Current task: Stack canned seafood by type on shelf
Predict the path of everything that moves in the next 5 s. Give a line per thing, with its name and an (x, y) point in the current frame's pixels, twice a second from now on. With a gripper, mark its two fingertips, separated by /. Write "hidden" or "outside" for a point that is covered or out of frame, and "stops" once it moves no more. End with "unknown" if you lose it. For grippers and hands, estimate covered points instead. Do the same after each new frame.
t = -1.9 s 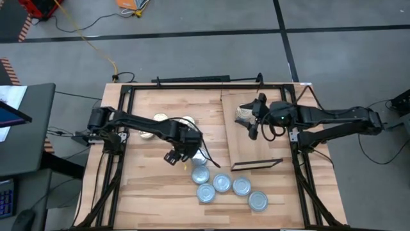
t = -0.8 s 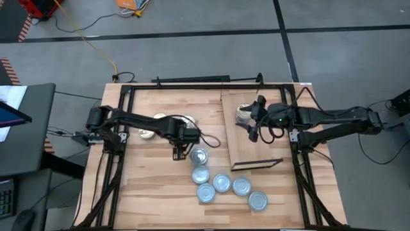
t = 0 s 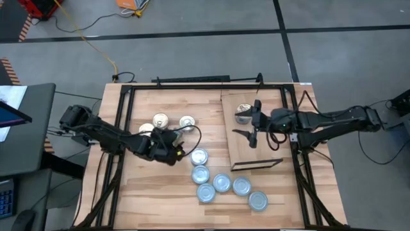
blue-labelled pull-tab can: (174, 137) (174, 137) (174, 137) (174, 137) (176, 135) (194, 126) (212, 116) (227, 110) (237, 108) (245, 107) (244, 107)
robot's left gripper: (174, 134)/(184, 142) (168, 130)/(179, 138) (168, 133)/(179, 140) (169, 133)/(178, 142) (174, 132)/(178, 138) (188, 122)/(192, 129) (206, 113)/(208, 122) (230, 108)/(229, 116) (244, 107)/(242, 112) (246, 103)/(242, 108) (245, 102)/(239, 108)
robot's right gripper: (233, 130)/(235, 114) (233, 130)/(235, 115) (233, 130)/(235, 115) (232, 130)/(235, 114) (233, 131)/(236, 116) (234, 132)/(237, 118) (256, 125)/(258, 109) (263, 120)/(266, 105) (266, 107)/(271, 92) (260, 103)/(267, 90) (260, 104)/(266, 91)

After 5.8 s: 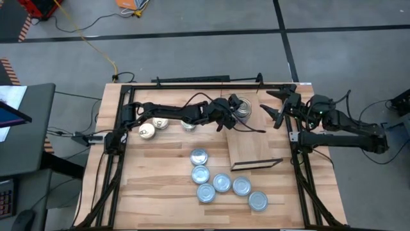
robot's left gripper: (242, 103)/(235, 110) (243, 104)/(235, 111) (242, 106)/(233, 112) (239, 109)/(230, 114) (239, 109)/(229, 114) (238, 107)/(228, 112) (238, 107)/(228, 114) (236, 107)/(227, 116) (234, 97)/(231, 110) (210, 114)/(210, 128) (196, 139)/(195, 153)
robot's right gripper: (260, 105)/(266, 92) (260, 105)/(266, 92) (260, 105)/(266, 92) (259, 105)/(265, 92) (258, 105)/(264, 92) (258, 106)/(264, 93) (258, 106)/(264, 93) (258, 106)/(264, 93) (257, 110)/(262, 97) (257, 124)/(257, 109) (257, 123)/(259, 108)

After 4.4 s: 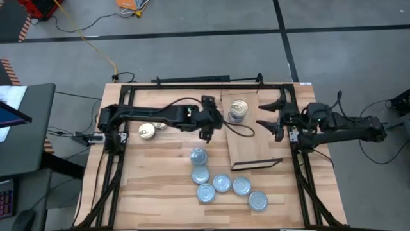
silver tuna can: (199, 157) (199, 157) (199, 157) (199, 157) (199, 157) (197, 152) (193, 142) (190, 134) stops
robot's left gripper: (216, 108)/(215, 123) (194, 137)/(192, 151) (195, 144)/(198, 154) (197, 147)/(199, 151) (195, 146)/(196, 150) (192, 141)/(192, 141) (191, 138)/(191, 138) (186, 129)/(186, 129) (186, 130)/(188, 133) (188, 135)/(196, 144) (184, 131)/(192, 140)
robot's right gripper: (256, 122)/(258, 107) (257, 125)/(258, 110) (257, 123)/(259, 107) (258, 123)/(259, 107) (258, 122)/(260, 107) (258, 122)/(260, 107) (258, 123)/(259, 107) (258, 123)/(259, 107) (258, 122)/(260, 106) (259, 116)/(262, 99) (257, 114)/(261, 97)

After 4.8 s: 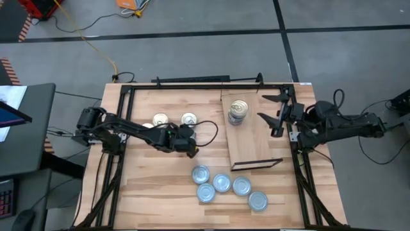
silver tuna can: (191, 137) (190, 138) (195, 144) (222, 142) (234, 141) (241, 143) stops
silver tuna can: (201, 175) (201, 175) (201, 175) (201, 175) (201, 175) (201, 175) (201, 175) (201, 175) (201, 174) (202, 168) (203, 160)
robot's left gripper: (185, 132)/(193, 141) (185, 134)/(189, 141) (191, 139)/(192, 145) (220, 138)/(220, 144) (232, 139)/(231, 143) (240, 140)/(238, 146) (231, 135)/(226, 143) (201, 150)/(198, 162) (195, 161)/(196, 171) (194, 164)/(194, 166) (190, 152)/(190, 152)
robot's right gripper: (257, 113)/(262, 96) (253, 116)/(257, 99) (246, 121)/(249, 104) (252, 125)/(252, 109) (254, 139)/(252, 122) (256, 144)/(253, 126) (256, 144)/(253, 126) (255, 142)/(253, 124) (251, 142)/(249, 125) stops

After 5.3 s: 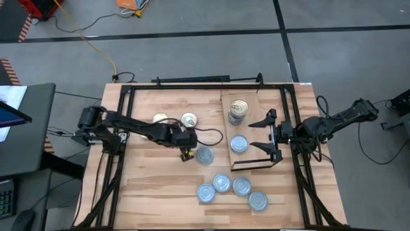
silver tuna can: (204, 155) (205, 154) (206, 153) (205, 152) (204, 152) (194, 150) (180, 146) hidden hidden hidden hidden
robot's left gripper: (190, 141)/(190, 141) (199, 150)/(198, 156) (203, 155)/(200, 160) (200, 156)/(197, 160) (198, 155)/(195, 159) (186, 150)/(184, 155) (176, 155)/(176, 155) (179, 155)/(179, 156) (177, 138)/(178, 150) (175, 138)/(177, 151) (172, 158)/(172, 168)
robot's right gripper: (251, 143)/(249, 125) (251, 142)/(249, 125) (251, 142)/(250, 125) (251, 142)/(250, 125) (251, 143)/(250, 125) (251, 143)/(249, 125) (251, 143)/(249, 125) (251, 143)/(250, 125) (245, 141)/(245, 123) (233, 138)/(234, 122) (225, 142)/(227, 127)

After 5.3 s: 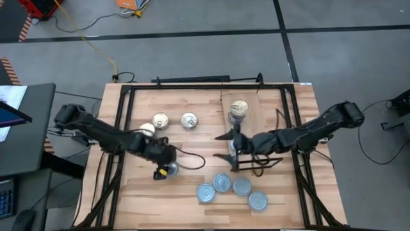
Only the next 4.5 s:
silver tuna can: (170, 169) (170, 169) (169, 169) (169, 169) (169, 169) (176, 167) (179, 165) (181, 163) (184, 161) (188, 160)
robot's left gripper: (172, 157)/(171, 169) (163, 160)/(165, 171) (160, 161)/(161, 172) (155, 161)/(157, 172) (160, 161)/(162, 172) (168, 159)/(169, 170) (174, 159)/(175, 170) (175, 157)/(176, 169) (177, 155)/(178, 166) (179, 157)/(180, 168)
robot's right gripper: (213, 154)/(215, 138) (198, 178)/(199, 161) (186, 171)/(188, 157) (180, 169)/(182, 156) (181, 170)/(181, 156) (184, 170)/(183, 157) (185, 171)/(184, 158) (183, 170)/(183, 156) (175, 168)/(175, 154) (191, 173)/(190, 159)

